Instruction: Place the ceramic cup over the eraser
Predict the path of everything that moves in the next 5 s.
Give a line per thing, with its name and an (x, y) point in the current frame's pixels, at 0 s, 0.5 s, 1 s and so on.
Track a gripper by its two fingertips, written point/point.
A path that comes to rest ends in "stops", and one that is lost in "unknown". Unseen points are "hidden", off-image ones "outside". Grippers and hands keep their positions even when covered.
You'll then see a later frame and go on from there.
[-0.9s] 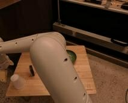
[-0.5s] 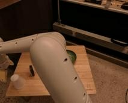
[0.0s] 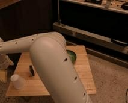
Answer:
robot's right gripper: (3, 83)/(9, 67) (3, 83)/(9, 67) (3, 83)/(9, 67) (3, 83)/(9, 67) (3, 83)/(9, 67) (3, 84)/(9, 68) (3, 84)/(9, 68) (3, 84)/(9, 69) (3, 85)/(9, 69) stops

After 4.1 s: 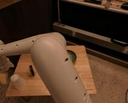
robot's right gripper: (3, 85)/(9, 69) (3, 85)/(9, 69) (3, 86)/(9, 70) (3, 86)/(9, 70) (3, 86)/(9, 70) (3, 87)/(9, 71) (3, 87)/(9, 71) (3, 87)/(9, 71) (3, 88)/(9, 72) stops

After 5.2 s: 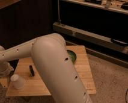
white cup: (18, 82) (18, 82) (18, 83) (18, 83) (18, 83) (18, 84) (18, 84) (18, 84) (18, 85) (18, 85) (19, 88)
robot's right gripper: (4, 89)/(9, 73) (4, 89)/(9, 73) (4, 90)/(9, 73) (5, 90)/(9, 74) (5, 90)/(9, 74) (7, 90)/(11, 74) (7, 92)/(11, 76) (8, 92)/(12, 76) (8, 88)/(10, 80) (8, 85)/(9, 83) (9, 90)/(11, 81)

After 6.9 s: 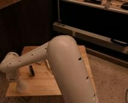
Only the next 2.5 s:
white cup: (21, 85) (22, 85) (22, 86) (19, 84) (13, 74) (6, 65)
robot's right gripper: (11, 92)/(14, 76) (14, 91)/(16, 80) (15, 88)/(16, 86) (13, 84)/(13, 83) (5, 74)/(5, 73) outside

